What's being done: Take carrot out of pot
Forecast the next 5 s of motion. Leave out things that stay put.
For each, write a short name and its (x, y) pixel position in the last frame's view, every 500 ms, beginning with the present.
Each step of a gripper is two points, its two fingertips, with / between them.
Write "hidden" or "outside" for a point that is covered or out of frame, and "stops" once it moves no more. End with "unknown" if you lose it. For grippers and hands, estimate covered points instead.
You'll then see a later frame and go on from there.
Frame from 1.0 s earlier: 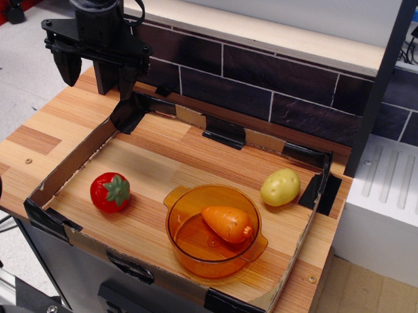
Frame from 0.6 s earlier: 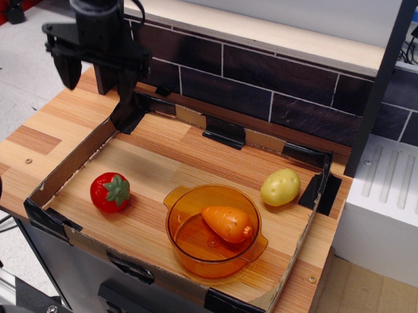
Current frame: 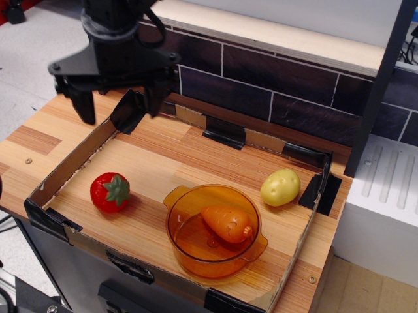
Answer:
orange toy carrot: (227, 223) (227, 223) (227, 223) (227, 223) (220, 226) (216, 228) (212, 230) (217, 183) (197, 143) (163, 144) (167, 142)
black robot gripper: (89, 124)/(153, 117) (149, 193)/(210, 169) (190, 219)/(246, 190) (197, 231)/(249, 203) (193, 249)/(244, 224) (197, 251)/(240, 230) (197, 254)/(235, 236) (202, 207)/(242, 187) (184, 169)/(219, 149) (152, 165)/(182, 146) (152, 160)/(186, 138)

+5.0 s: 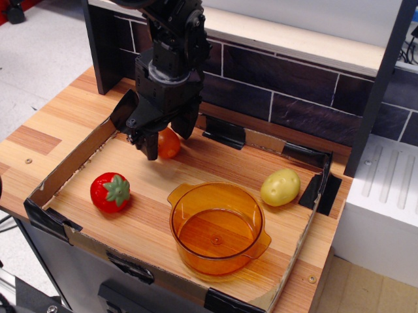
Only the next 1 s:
orange toy carrot: (167, 142) (160, 144) (145, 149)
black robot gripper: (152, 160)/(186, 138) (147, 154)/(184, 132) (159, 115)/(197, 90)

